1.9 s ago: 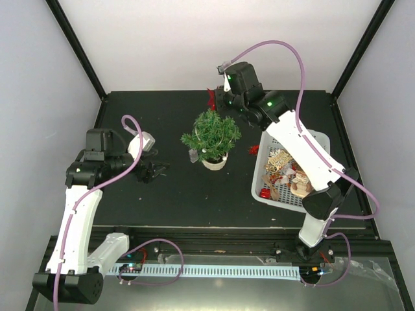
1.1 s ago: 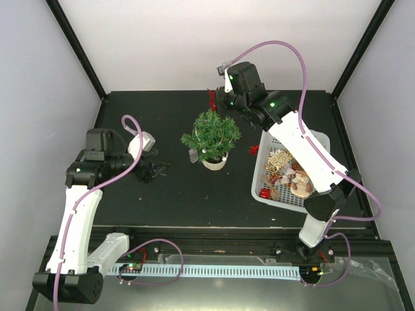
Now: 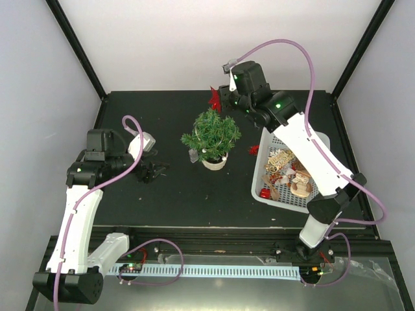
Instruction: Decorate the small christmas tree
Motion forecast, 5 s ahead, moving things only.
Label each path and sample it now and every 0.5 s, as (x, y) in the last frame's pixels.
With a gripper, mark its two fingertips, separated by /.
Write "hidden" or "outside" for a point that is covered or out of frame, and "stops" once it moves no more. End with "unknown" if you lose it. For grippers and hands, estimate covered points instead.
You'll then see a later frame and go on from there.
robot's right gripper: (219, 92)/(230, 90) (222, 89)/(235, 87) (216, 92)/(228, 90) (217, 95)/(219, 95) (216, 96)/(217, 96) (212, 101)/(213, 101) (212, 101)/(214, 101) (208, 103)/(216, 100) (202, 105)/(210, 101) (201, 107)/(209, 103) (203, 105)/(219, 100)

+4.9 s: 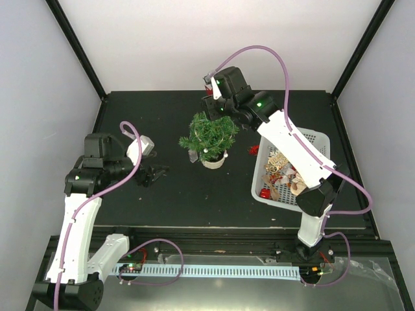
red reindeer ornament: (257, 151) (257, 151) (257, 151) (257, 151) (257, 151) (257, 151) (257, 151) (257, 151) (256, 151) (255, 151) (248, 149)
white plastic basket: (291, 169) (291, 169) (291, 169) (291, 169) (291, 169) (295, 169) (300, 170) stops
robot's right gripper: (202, 105)/(216, 100) (207, 115)/(229, 108) (216, 113)/(241, 108) (242, 106)/(260, 108) (242, 124)/(256, 127) (243, 144)/(257, 147) (250, 140)/(268, 143) (249, 147)/(266, 151) (243, 147)/(258, 152) (244, 148)/(253, 151) (244, 148)/(244, 148)

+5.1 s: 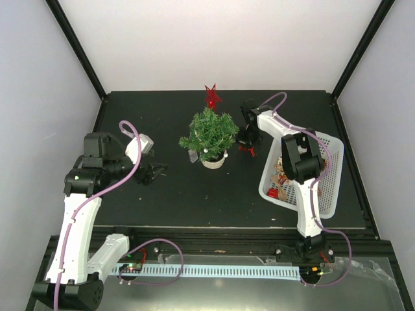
robot's right gripper: (244, 148)/(244, 148) (244, 145)/(248, 146) (240, 143)/(257, 148) (239, 144)/(256, 149) (240, 149)/(256, 151) (242, 152)/(251, 152) (245, 154)/(251, 155) (248, 155)/(249, 155) (252, 151)/(253, 151) (247, 147)/(254, 147) (244, 156)/(253, 158)

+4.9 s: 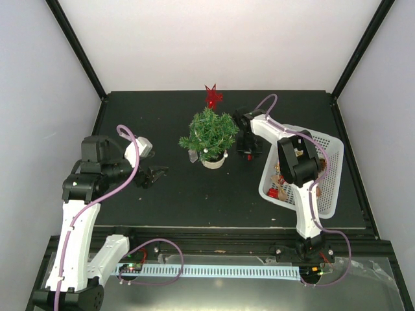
red reindeer ornament: (249, 152) (248, 153) (248, 153) (250, 148) hidden hidden hidden hidden (265, 159) hidden (265, 152)
white plastic basket: (302, 170) (302, 170) (302, 170) (302, 170) (302, 170) (302, 170) (301, 170) (297, 169) (286, 168) (278, 168) (278, 168)
brown pine cone: hidden hidden hidden hidden hidden (311, 168) (310, 168) (307, 167) hidden hidden (288, 165)
robot's right gripper: (244, 156)/(253, 157) (246, 156)/(250, 157) (248, 157)/(249, 157) (250, 154)/(250, 154) (255, 142)/(255, 142) (281, 149)/(281, 149) (283, 157)/(283, 157) (272, 160)/(278, 162) (263, 177)/(269, 179) (249, 166)/(258, 167) (275, 161)/(288, 165)

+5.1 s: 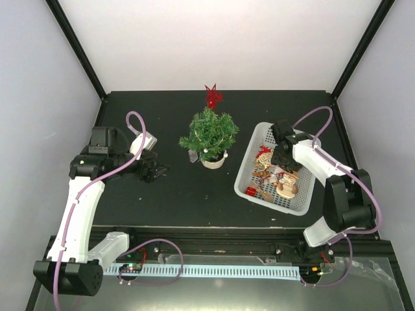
brown pine cone: (288, 165) (288, 165) (288, 165) (287, 158) (285, 142) (266, 134) (244, 134) (221, 134) (212, 132) (213, 129) (214, 127)
robot's right gripper: (279, 161)/(292, 165) (281, 163)/(293, 168) (283, 165)/(290, 168) (287, 162)/(293, 164) (285, 146)/(291, 149) (253, 134)/(259, 134) (228, 136)/(231, 136) (215, 138)/(217, 138) (213, 139)/(216, 140) (212, 133)/(216, 134) (214, 131)/(218, 132)

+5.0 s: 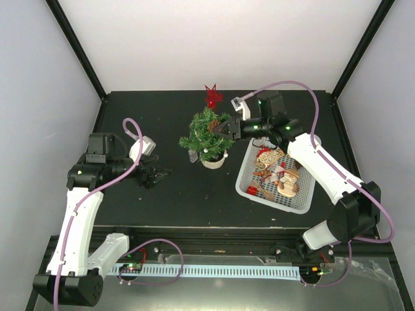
brown pine cone: (214, 126) (217, 128) stops
robot's right gripper: (214, 132)/(218, 132) (216, 134)/(220, 134) (219, 136)/(223, 136) (218, 134)/(223, 134) (217, 133)/(222, 133) (219, 136)/(224, 136) (219, 135)/(226, 135) (221, 135)/(227, 135) (222, 133)/(227, 133) stops

